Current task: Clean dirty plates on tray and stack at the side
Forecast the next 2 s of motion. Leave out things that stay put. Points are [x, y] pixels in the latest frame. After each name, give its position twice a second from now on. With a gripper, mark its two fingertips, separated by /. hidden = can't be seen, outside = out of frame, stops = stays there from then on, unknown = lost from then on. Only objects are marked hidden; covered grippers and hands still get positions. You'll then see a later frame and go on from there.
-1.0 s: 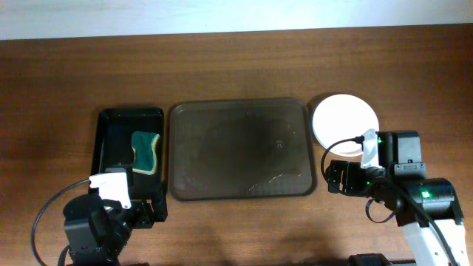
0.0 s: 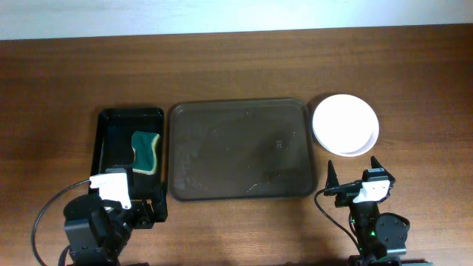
robot's left gripper: [124, 184]/[163, 182] [133, 165]/[172, 169] stops

